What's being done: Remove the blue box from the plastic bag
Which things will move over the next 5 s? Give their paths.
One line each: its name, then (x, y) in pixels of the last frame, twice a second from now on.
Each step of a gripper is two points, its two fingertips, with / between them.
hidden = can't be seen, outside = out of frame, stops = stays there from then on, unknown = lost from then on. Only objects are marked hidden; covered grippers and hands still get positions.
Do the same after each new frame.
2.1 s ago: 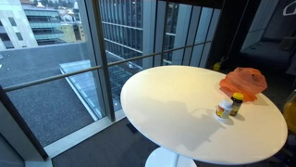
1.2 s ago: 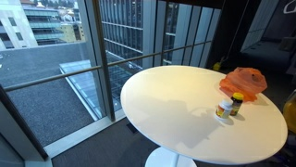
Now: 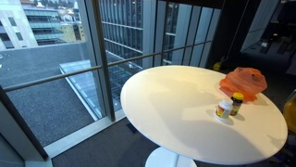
gripper: (280, 55)/(263, 54) (277, 53)/(260, 51) (273, 54)/(255, 52) (272, 55)/(254, 53) (274, 56)/(255, 54) (276, 60)/(257, 59) (269, 69)/(252, 68) (263, 74)/(246, 74) (262, 74)/(246, 75) (257, 78)/(243, 79) (247, 82)/(235, 84)

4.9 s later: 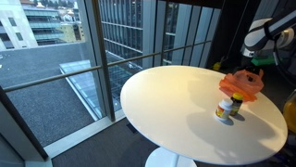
blue box: hidden hidden hidden hidden hidden hidden hidden hidden hidden (252, 77) (260, 74)
gripper: (250, 81)/(237, 83) (243, 83)/(231, 85) (240, 84)/(229, 86) (239, 85)/(229, 87) (238, 86)/(229, 88) (236, 87)/(228, 89) (236, 87)/(229, 88) (241, 81)/(235, 82) (251, 80)/(244, 81) (257, 78)/(249, 79) (262, 74)/(254, 75)

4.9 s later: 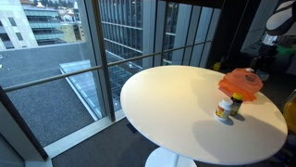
blue box: (258, 74) (265, 76) (266, 81) (267, 86) (260, 91) (251, 95) (244, 98) (241, 98) (238, 98) (232, 99) (226, 100)
gripper: (261, 75)/(253, 76) (268, 76)/(261, 77) (273, 79)/(268, 81) (269, 85)/(266, 88) (268, 86)/(266, 89) (255, 92)/(252, 96) (244, 98)/(242, 102) (242, 96)/(240, 100) (240, 95)/(237, 99) (233, 94)/(230, 97) (227, 97)/(223, 100)

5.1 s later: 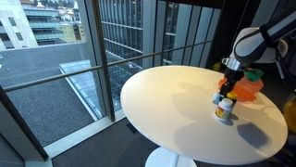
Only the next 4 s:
blue box: (224, 100) (221, 103) (219, 105) stops
white pill bottle: (224, 109) (221, 112) (218, 113) stops
dark bottle with yellow cap: (230, 104) (228, 106) (227, 108) stops
gripper: (225, 98)/(221, 100) (223, 100)/(219, 103) (221, 103)/(217, 107) (221, 104)/(217, 109) (224, 98)/(219, 104) (236, 89)/(230, 94) (258, 81)/(252, 85) (272, 68)/(264, 71) (279, 56)/(268, 58)

